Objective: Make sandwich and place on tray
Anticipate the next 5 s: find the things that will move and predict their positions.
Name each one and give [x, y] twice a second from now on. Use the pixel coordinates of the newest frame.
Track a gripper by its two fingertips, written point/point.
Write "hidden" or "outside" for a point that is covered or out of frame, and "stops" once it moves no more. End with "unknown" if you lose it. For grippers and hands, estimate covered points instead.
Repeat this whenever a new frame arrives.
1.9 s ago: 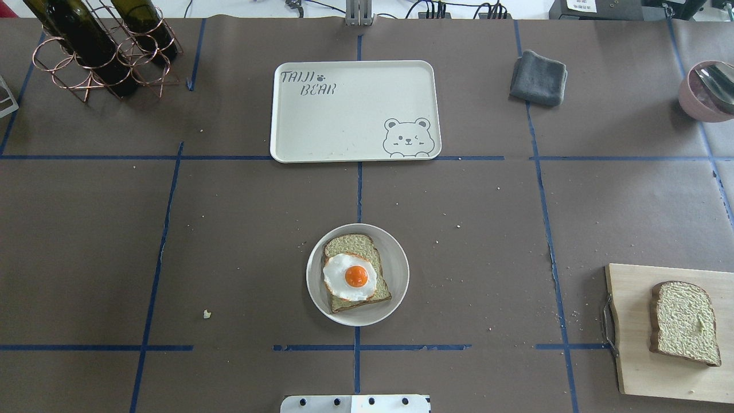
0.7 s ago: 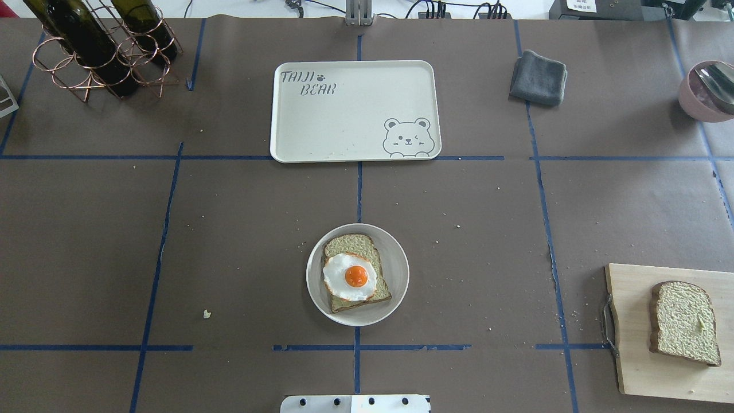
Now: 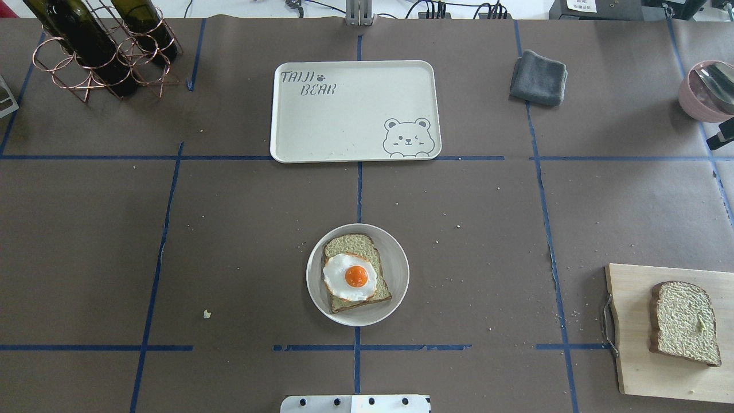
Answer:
plain bread slice: [685, 324] [685, 324] [685, 324] [685, 324] [685, 324] [686, 324] [690, 322] [691, 320] [679, 315] [655, 288] [582, 236]
robot's left gripper: outside/[8, 113] [19, 104]/[55, 112] [36, 108]/[72, 115] [39, 108]/[75, 114] [39, 108]/[76, 114] [38, 109]/[74, 114] stops
robot's right gripper: [708, 148]/outside [697, 202]/outside [704, 275]/outside [701, 313]/outside [697, 328]/outside [697, 332]/[733, 334] [697, 331]/[721, 332] [700, 329]/[709, 329] [694, 325]/[700, 325] [678, 301]/[684, 301] [601, 245]/[605, 245]

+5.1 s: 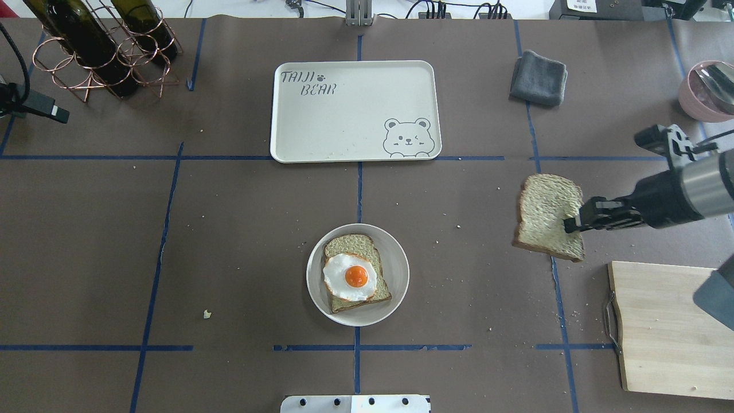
plain bread slice: [549, 217] [424, 217] [366, 245] [358, 261] [356, 270] stops
robot's left gripper: [35, 113]/[71, 118] [34, 116]/[70, 120] [34, 116]/[70, 121] [34, 117]/[70, 121] [36, 116]/[73, 120] [90, 124]/[128, 123] [190, 183]/[229, 177] [274, 245]/[302, 239] [299, 266]/[317, 262] [305, 281]/[323, 278] [308, 282]/[321, 280]
robot's right gripper: [567, 228]/[571, 229] [438, 219]/[444, 220] [381, 255]/[387, 255] [376, 275]/[381, 275] [364, 266]/[394, 267] [401, 208]/[446, 215] [490, 161]/[537, 163] [569, 143]/[615, 140] [603, 141]/[648, 137] [607, 140]/[652, 137] [608, 139]/[653, 137]

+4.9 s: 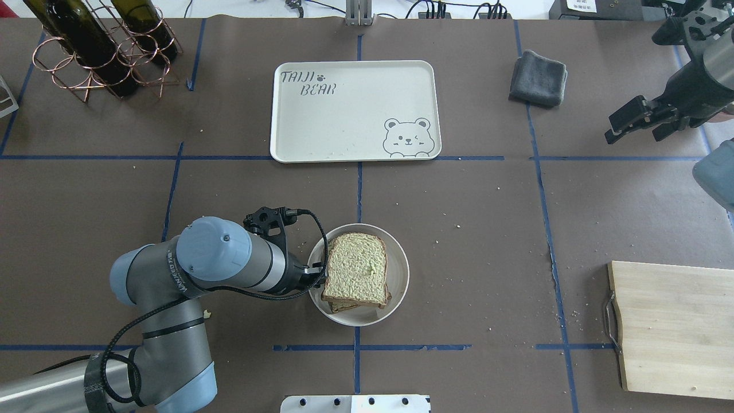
plain bread slice: [356, 270] [356, 270] [359, 268] [364, 237] [355, 177] [344, 114] [346, 95] [353, 94] [359, 93] stops
round white plate: [358, 274] [358, 274] [360, 273] [364, 243] [356, 185] [347, 125] [348, 107] [354, 105] stops
egg-topped bread slice: [357, 273] [357, 273] [359, 271] [362, 242] [354, 185] [344, 126] [346, 108] [352, 107] stops
fried egg: [351, 276] [351, 276] [355, 275] [359, 244] [351, 185] [343, 124] [345, 106] [352, 105] stops
robot's left gripper: [307, 282]/[321, 280] [311, 282]/[322, 280] [317, 280]/[319, 279] [317, 252]/[319, 251] [300, 190]/[302, 189] [308, 140]/[309, 138] [326, 125]/[327, 124] [334, 127]/[335, 126] [317, 142]/[333, 122] [264, 145]/[295, 116] [179, 120]/[222, 107]
robot's right gripper: [608, 140]/[653, 137] [609, 139]/[653, 136] [610, 139]/[655, 136] [631, 139]/[676, 135] [689, 133]/[733, 125] outside outside outside outside outside outside

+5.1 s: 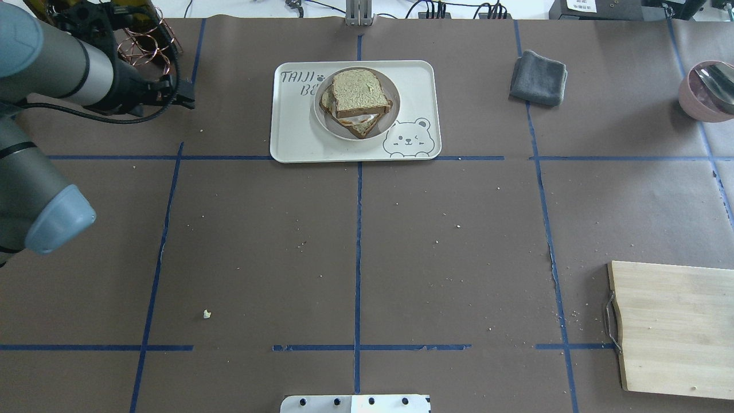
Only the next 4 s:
robot's left gripper: [146, 110]/[192, 103] [15, 88]/[65, 99] outside outside outside outside stops

